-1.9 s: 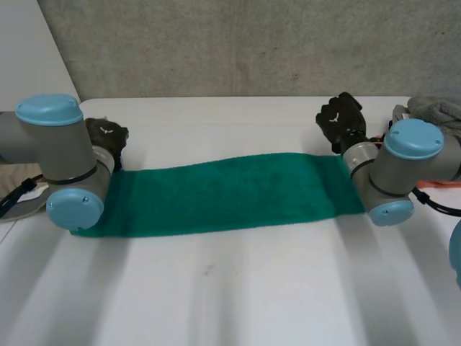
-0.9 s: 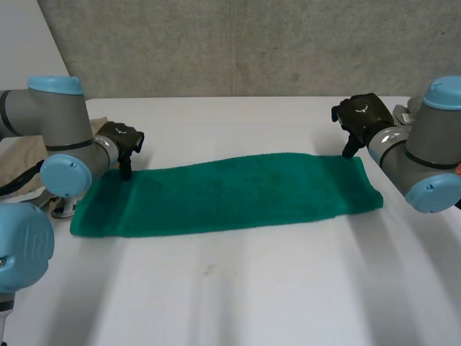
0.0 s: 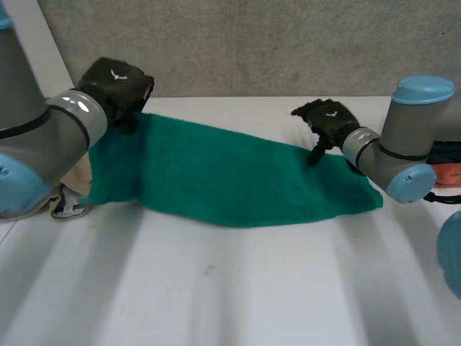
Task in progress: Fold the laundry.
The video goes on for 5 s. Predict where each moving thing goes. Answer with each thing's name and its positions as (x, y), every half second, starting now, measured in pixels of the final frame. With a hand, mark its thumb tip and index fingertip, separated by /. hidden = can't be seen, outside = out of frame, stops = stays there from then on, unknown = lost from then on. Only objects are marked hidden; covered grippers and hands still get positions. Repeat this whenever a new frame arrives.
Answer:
green towel: (220, 175) (204, 154) (195, 156) (185, 136) (188, 137) (180, 70) (196, 99) (229, 193) (229, 193) (228, 192) (250, 181)
left robot hand: (128, 131)/(143, 110) (95, 97)/(113, 66) (95, 96)/(115, 66) (79, 57)/(95, 27) (96, 61)/(115, 32) (62, 52)/(80, 18) (76, 102)/(94, 62) (120, 192)/(140, 143) (139, 215)/(151, 183) (129, 220)/(143, 189) (157, 219)/(173, 179)
right robot hand: (310, 164)/(292, 114) (303, 138)/(296, 128) (268, 182)/(256, 172) (313, 49)/(302, 32) (266, 144)/(249, 97) (288, 49)/(277, 29) (304, 74)/(293, 45) (317, 179)/(300, 118) (331, 207)/(325, 181) (333, 181)/(322, 165) (331, 126)/(313, 104)

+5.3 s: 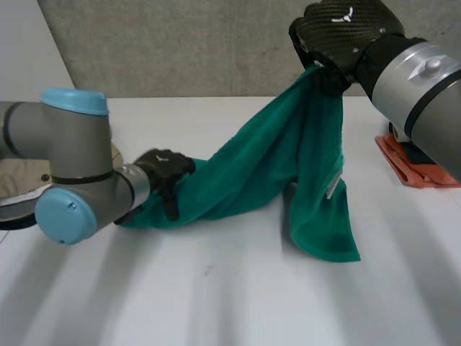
green towel: (264, 174) (243, 76) (229, 79) (223, 168) (222, 167) (223, 164) (235, 217) (229, 131) (230, 119) (235, 134) (239, 150)
left robot hand: (174, 218)/(191, 173) outside outside (139, 204)/(153, 168) (135, 197)/(148, 170) (129, 193)/(142, 175) (93, 267)/(127, 244) (95, 85)/(111, 67) (98, 61)/(107, 44) (99, 93)/(106, 76) (101, 125)/(105, 108)
right robot hand: (330, 92)/(308, 68) outside outside (316, 201)/(301, 178) (322, 197)/(307, 175) (326, 193)/(312, 172) (374, 261)/(335, 238) (367, 118)/(350, 91) (355, 106)/(346, 81) (345, 142)/(338, 119) (335, 178)/(329, 157)

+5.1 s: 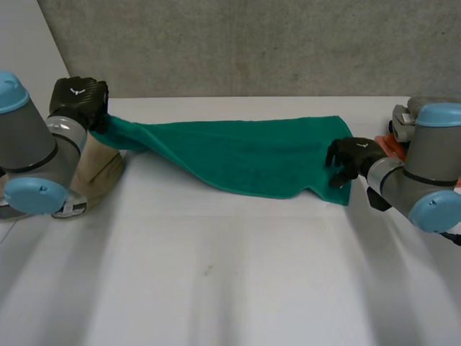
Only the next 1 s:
robot's right hand: (343, 174) (336, 188) (345, 177)

